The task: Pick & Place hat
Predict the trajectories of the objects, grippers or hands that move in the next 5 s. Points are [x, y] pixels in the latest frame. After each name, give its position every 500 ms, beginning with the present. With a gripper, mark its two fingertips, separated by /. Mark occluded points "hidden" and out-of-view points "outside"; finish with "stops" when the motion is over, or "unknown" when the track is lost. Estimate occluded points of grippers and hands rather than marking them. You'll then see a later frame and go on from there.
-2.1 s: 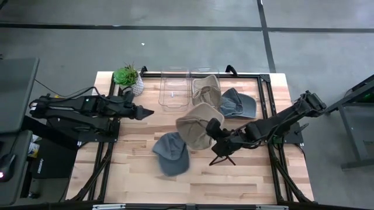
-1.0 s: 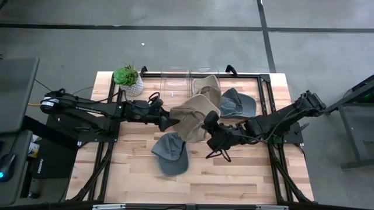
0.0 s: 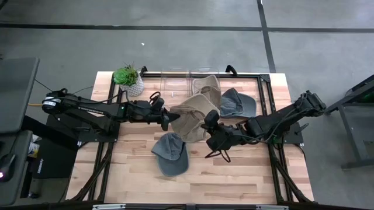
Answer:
beige baseball cap: [195, 118] [188, 124] [188, 118] [187, 112] [185, 105] [183, 96] [181, 93] [180, 92] stops
robot's left gripper: [180, 116]/[180, 116] [180, 116]/[180, 116] [180, 114]/[180, 114] [182, 106]/[182, 106] [180, 97]/[180, 97] [177, 87]/[177, 87] stops
robot's right gripper: [202, 127]/[202, 126] [203, 133]/[200, 125] [207, 130]/[211, 119] [202, 122]/[208, 119] [201, 116]/[208, 115] [199, 104]/[206, 105] [196, 99]/[202, 100] [189, 92]/[195, 93] [186, 94]/[191, 95] [188, 95]/[188, 95] [187, 96]/[187, 95]

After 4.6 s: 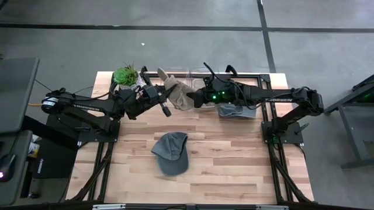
beige baseball cap: [178, 92] [178, 92] [178, 92] [178, 91] [183, 89] [190, 87] [197, 83] [201, 81] [202, 83] [204, 87] [205, 90]
robot's left gripper: [176, 85]/[176, 85] [176, 84]/[178, 87] [175, 86]/[182, 98] [168, 96]/[178, 107] [166, 106]/[174, 112] [169, 103]/[175, 110] [170, 105]/[174, 111] [160, 103]/[165, 108] stops
robot's right gripper: [187, 95]/[188, 95] [187, 95]/[188, 95] [188, 94]/[188, 94] [190, 91]/[190, 91] [195, 88]/[195, 88] [201, 84]/[201, 84] [213, 79]/[213, 79] [215, 78]/[216, 78] [215, 82]/[215, 82] [217, 87]/[218, 86] [215, 88]/[218, 86]

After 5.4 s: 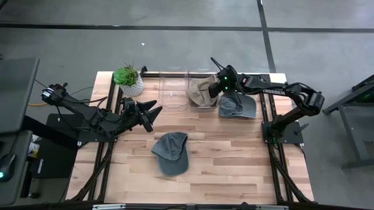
robot's right gripper: [210, 87]/[214, 85] [210, 85]/[212, 83] [210, 85]/[211, 84] [207, 86]/[213, 84] [210, 80]/[217, 77] [223, 87]/[224, 86] [218, 90]/[218, 90] [214, 94]/[214, 94] [217, 94]/[217, 94] [219, 90]/[219, 90] [216, 88]/[216, 88]

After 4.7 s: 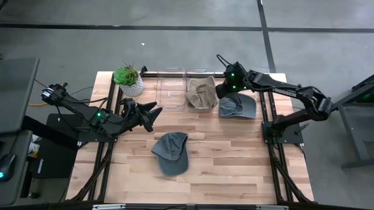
robot's left gripper: [157, 103]/[162, 108] [157, 104]/[162, 108] [157, 104]/[162, 108] [157, 104]/[162, 108] [158, 104]/[163, 109] [158, 105]/[163, 109] [158, 106]/[163, 112] [158, 107]/[163, 113] [158, 109]/[163, 115] stops
robot's right gripper: [219, 89]/[219, 89] [215, 89]/[215, 89] [214, 91]/[214, 91] [216, 88]/[216, 88] [224, 89]/[224, 89] [232, 100]/[232, 99] [233, 109]/[233, 104] [234, 112]/[233, 103] [232, 119]/[230, 110] stops

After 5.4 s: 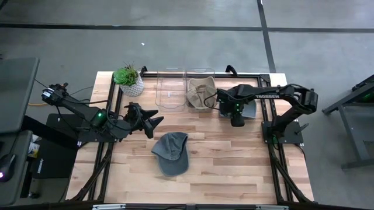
blue baseball cap: [237, 104] [237, 104] [240, 108] [241, 107] [237, 99] [229, 88] [222, 81] [220, 87] [215, 94] [210, 95] [203, 95]
robot's left gripper: [159, 112]/[164, 117] [159, 112]/[164, 117] [159, 112]/[164, 117] [159, 112]/[164, 117] [159, 112]/[164, 117] [160, 112]/[164, 115] [171, 111]/[175, 112] [178, 108]/[181, 106] [181, 96]/[183, 90] stops
robot's right gripper: [234, 118]/[233, 112] [234, 116]/[234, 115] [238, 119]/[237, 118] [241, 117]/[241, 117] [243, 109]/[243, 108] [239, 93]/[239, 93] [233, 92]/[233, 92] [232, 99]/[231, 98] [229, 105]/[229, 105] [224, 105]/[224, 105] [214, 105]/[214, 104]

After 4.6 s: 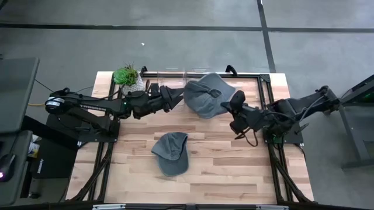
blue baseball cap: [209, 96] [201, 94] [197, 94] [195, 93] [195, 93] [194, 95] [190, 100] [182, 95] [175, 87] [169, 76] [171, 74]
robot's left gripper: [184, 96]/[185, 89] [183, 97]/[185, 91] [182, 99]/[186, 94] [183, 97]/[184, 96] [184, 98]/[184, 98] [184, 98]/[184, 98] [184, 98]/[184, 98] [182, 95]/[182, 95] [171, 82]/[171, 82] [165, 70]/[165, 70] [170, 68]/[170, 68]
robot's right gripper: [222, 105]/[222, 105] [213, 104]/[213, 104] [207, 103]/[207, 103] [207, 103]/[207, 103] [207, 102]/[207, 102] [209, 101]/[208, 100] [209, 103]/[208, 99] [216, 95]/[218, 87] [219, 100]/[222, 92] stops

